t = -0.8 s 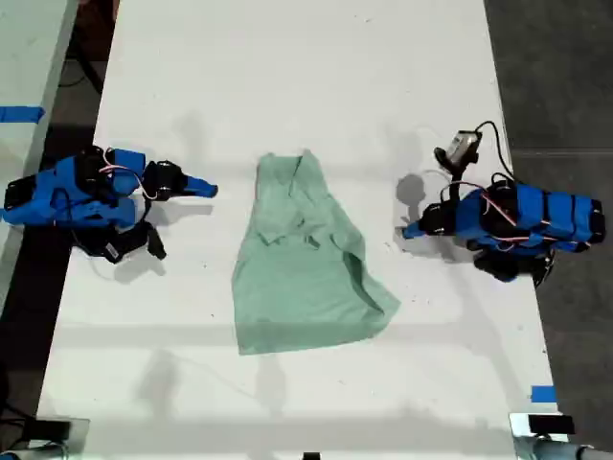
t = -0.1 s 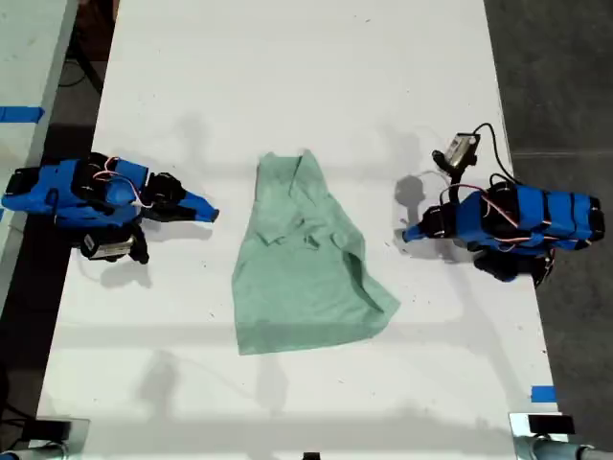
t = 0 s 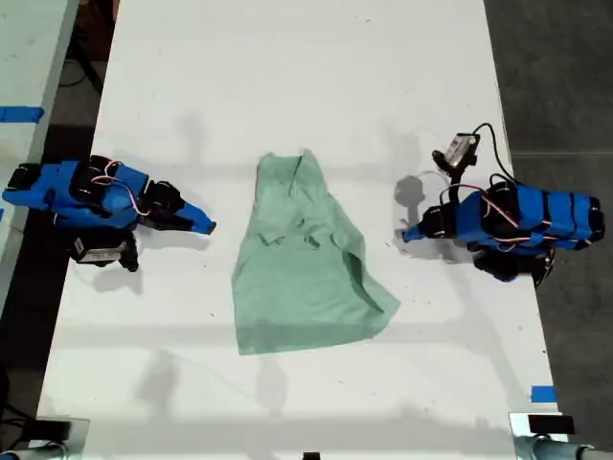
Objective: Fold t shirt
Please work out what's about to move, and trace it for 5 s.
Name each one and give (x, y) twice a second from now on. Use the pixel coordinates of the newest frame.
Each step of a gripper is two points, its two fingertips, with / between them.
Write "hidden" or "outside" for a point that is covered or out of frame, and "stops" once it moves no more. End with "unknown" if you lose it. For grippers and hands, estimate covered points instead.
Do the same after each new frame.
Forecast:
robot's left gripper: (213, 230)/(213, 230) (235, 288)/(252, 289) (239, 309)/(258, 307) (242, 311)/(243, 311) (228, 280)/(229, 280) (288, 267)/(289, 267) (304, 292)/(326, 294) (308, 306)/(329, 307) (238, 225)/(246, 223) (211, 224)/(212, 224) (215, 218)/(221, 213)

